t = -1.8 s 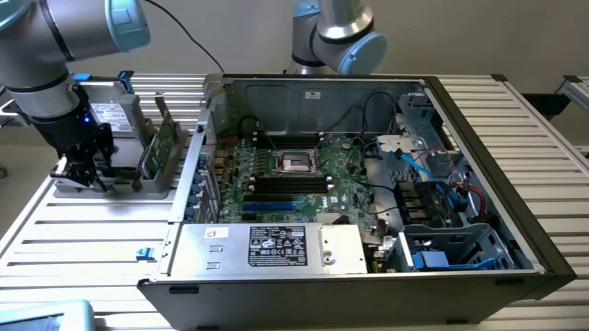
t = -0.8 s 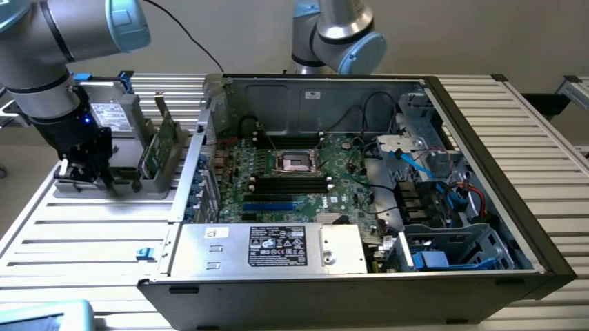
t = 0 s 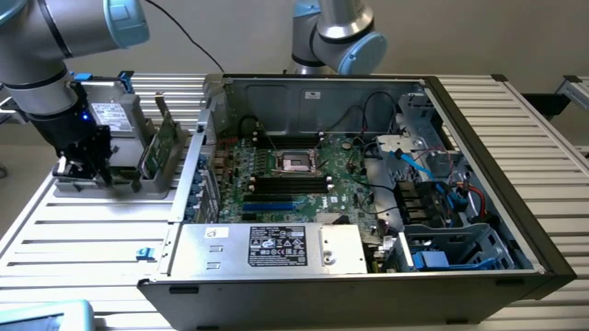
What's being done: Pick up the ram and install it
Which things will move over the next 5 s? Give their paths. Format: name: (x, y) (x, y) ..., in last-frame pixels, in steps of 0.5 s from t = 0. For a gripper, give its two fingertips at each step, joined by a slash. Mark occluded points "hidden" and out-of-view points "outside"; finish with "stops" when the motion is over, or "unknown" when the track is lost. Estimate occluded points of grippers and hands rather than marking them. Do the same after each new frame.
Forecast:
green RAM stick: (95, 183) (90, 176) (85, 169) (80, 162) (76, 154) (74, 145) (73, 136) (71, 127) (76, 120) (83, 114) (90, 108)
gripper: (104, 182)/(103, 184) (98, 173)/(97, 175) (93, 165)/(92, 167) (90, 159)/(89, 161) (86, 152)/(84, 154) (81, 142)/(80, 144) (78, 132)/(77, 134) (82, 124)/(81, 126) (89, 117)/(88, 119) (96, 110)/(94, 111) (102, 104)/(101, 106)

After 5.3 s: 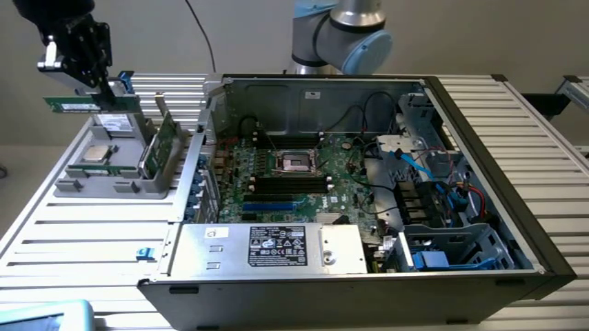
green RAM stick: (94, 105) (105, 100) (118, 96) (132, 93) (147, 91) (162, 90) (176, 90) (194, 90) (210, 90) (226, 91) (243, 93)
gripper: (107, 101)/(106, 103) (119, 96)/(118, 98) (132, 92)/(131, 93) (147, 89)/(146, 91) (162, 86)/(162, 88) (178, 86)/(177, 88) (194, 86)/(193, 87) (210, 86)/(209, 87) (226, 85)/(225, 87) (242, 86)/(241, 88) (258, 88)/(258, 90)

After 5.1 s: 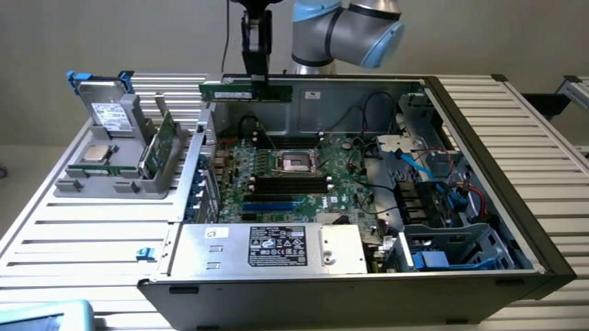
green RAM stick: (246, 93) (262, 97) (276, 100) (286, 101) (288, 102) (288, 102) (288, 103) (288, 106) (288, 109) (288, 113) (288, 117)
gripper: (261, 89)/(261, 90) (277, 92)/(277, 94) (292, 96)/(292, 97) (300, 96)/(301, 98) (301, 97)/(301, 98) (301, 97)/(301, 98) (301, 97)/(301, 98) (301, 99)/(301, 101) (301, 104)/(301, 106) (300, 109)/(301, 110) (301, 113)/(301, 114)

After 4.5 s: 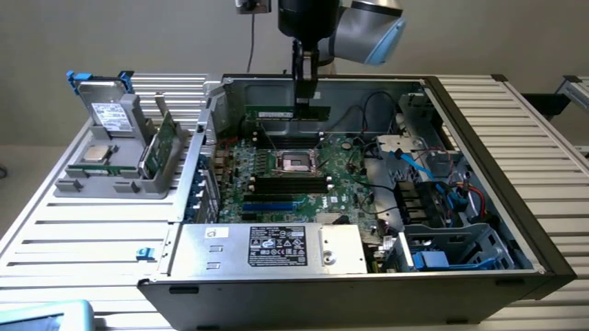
green RAM stick: (288, 113) (288, 117) (288, 121) (289, 126) (290, 131) (291, 135) (291, 139) (292, 143) (292, 146) (292, 149) (293, 152)
gripper: (300, 109)/(301, 110) (301, 113)/(301, 114) (301, 117)/(301, 119) (302, 122)/(302, 123) (303, 127)/(303, 128) (303, 131)/(304, 132) (304, 135)/(304, 137) (304, 140)/(304, 142) (305, 145)/(305, 147) stops

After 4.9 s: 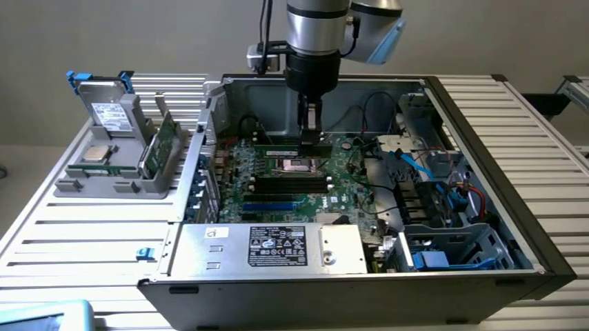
green RAM stick: (293, 152) (293, 155) (293, 158) (294, 162) (294, 165) (293, 167) (293, 169) (293, 171) (293, 173) stops
gripper: (305, 148)/(305, 149) (305, 152)/(305, 153) (305, 156)/(305, 158) (305, 159)/(305, 161) (305, 162)/(305, 163) (304, 164)/(304, 166) (304, 164)/(304, 166) (303, 167)/(304, 169) (303, 170)/(304, 172) stops

